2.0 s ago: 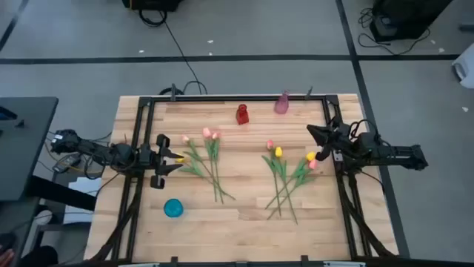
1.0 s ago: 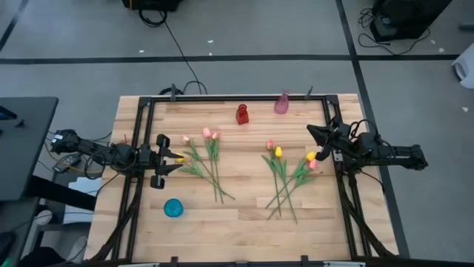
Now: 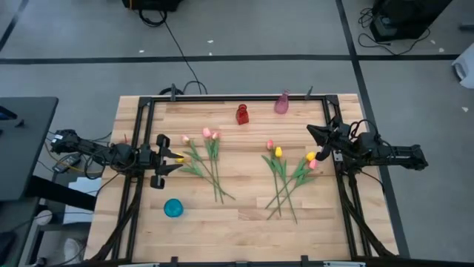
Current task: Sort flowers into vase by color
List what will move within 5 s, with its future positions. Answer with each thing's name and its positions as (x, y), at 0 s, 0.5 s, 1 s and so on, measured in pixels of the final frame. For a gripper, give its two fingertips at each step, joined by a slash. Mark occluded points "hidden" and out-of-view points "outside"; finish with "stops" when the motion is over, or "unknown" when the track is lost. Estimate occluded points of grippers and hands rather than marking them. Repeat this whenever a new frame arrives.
robot's left gripper: (184, 158)/(183, 166) (184, 158)/(183, 166) (181, 156)/(180, 163) (177, 142)/(176, 149) (213, 152)/(215, 158) (247, 172)/(249, 177) (252, 178)/(255, 183) (214, 158)/(220, 161) (213, 157)/(219, 160) (214, 159)/(220, 161) (215, 159)/(215, 159)
robot's right gripper: (307, 127)/(308, 126) (307, 127)/(308, 126) (308, 126)/(308, 125) (315, 119)/(315, 118) (305, 134)/(305, 132) (296, 132)/(296, 131) (289, 141)/(289, 140) stops

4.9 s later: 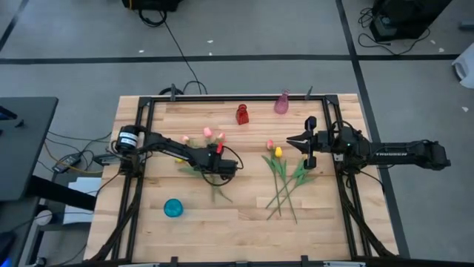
pale pink tulip: (210, 156) (233, 140) (257, 125) (268, 105) (276, 83) (284, 62) (286, 57) (287, 58) (291, 62) (293, 72) (293, 82)
pink tulip: (216, 158) (210, 156) (205, 154) stops
robot's left gripper: (215, 161)/(217, 162) (230, 145)/(231, 145) (255, 128)/(256, 129) (261, 111)/(261, 111) (269, 91)/(269, 92) (284, 69)/(284, 69) (288, 60)/(288, 61) (288, 60)/(289, 60) (292, 67)/(292, 68) (293, 77)/(293, 77) (291, 87)/(291, 88)
robot's right gripper: (287, 141)/(287, 138) (286, 141)/(286, 139) (294, 126)/(295, 124) (295, 124)/(296, 121) (291, 115)/(292, 112) (291, 111)/(292, 108) stops

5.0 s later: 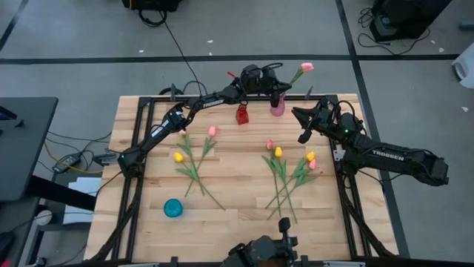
robot's left gripper: (291, 87)/(291, 88) (291, 91)/(291, 93) (286, 87)/(286, 92) (283, 75)/(284, 81) (279, 93)/(280, 100) (278, 135)/(277, 142) (274, 144)/(274, 151) (257, 151)/(260, 156) (217, 139)/(220, 142) (211, 134)/(214, 137) (208, 136)/(213, 139)
robot's right gripper: (292, 110)/(293, 107) (292, 110)/(293, 107) (291, 110)/(293, 108) (291, 111)/(293, 108) (292, 111)/(294, 109) (295, 111)/(296, 109) (297, 116)/(299, 113) (293, 125)/(294, 122) (288, 127)/(288, 124) stops

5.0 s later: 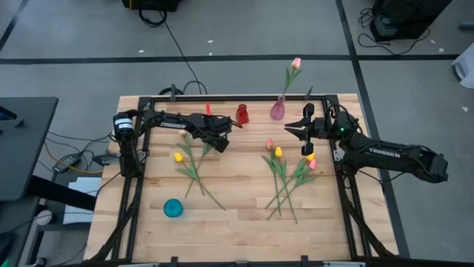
pink tulip: (204, 154) (201, 151) (230, 127) (250, 100) (253, 82) (251, 84) (248, 86) (245, 88) (256, 90) (258, 96) (258, 97)
pink tulip: (190, 154) (189, 154) (202, 145) (207, 147) stops
yellow tulip: (194, 176) (193, 176) (208, 173) stops
robot's left gripper: (208, 136)/(213, 139) (212, 136)/(213, 137) (245, 109)/(245, 109) (258, 89)/(259, 89) (260, 71)/(260, 72) (255, 62)/(256, 63) (253, 63)/(254, 64) (249, 77)/(251, 78) (229, 93)/(236, 99) (202, 139)/(210, 141) (203, 146)/(211, 148)

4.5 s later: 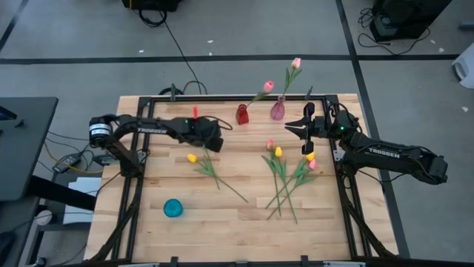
pink tulip: (207, 148) (208, 148) (209, 148) (223, 142) (256, 124) (282, 103) (290, 81) (290, 73) (292, 71) stops
robot's left gripper: (202, 139)/(210, 141) (203, 146)/(211, 148) (205, 146)/(212, 148) (229, 135)/(230, 136) (259, 119)/(259, 120) (285, 101)/(285, 101) (289, 79)/(290, 80) (293, 71)/(293, 72) stops
robot's right gripper: (285, 126)/(285, 124) (285, 126)/(285, 124) (285, 126)/(285, 123) (285, 125)/(285, 122) (286, 118)/(287, 116) (289, 115)/(290, 113) stops

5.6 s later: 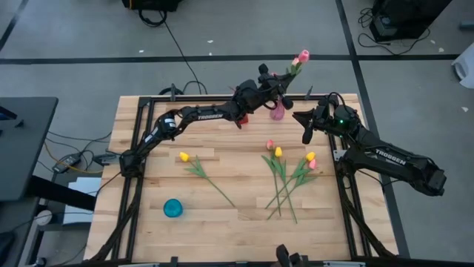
pink tulip: (293, 73) (294, 76) (296, 77) (306, 75) (313, 73) stops
red glass vase: (241, 115) (239, 116) (238, 116) (236, 116) (238, 117) (240, 118) (240, 118) (240, 119) (226, 116) stops
robot's left gripper: (295, 73)/(295, 74) (295, 76)/(297, 78) (293, 74)/(297, 79) (292, 77)/(296, 83) (293, 73)/(298, 80) (291, 73)/(296, 79) (286, 77)/(291, 84) (280, 79)/(285, 85) (275, 88)/(277, 92) (267, 86)/(268, 87) (262, 85)/(263, 85)

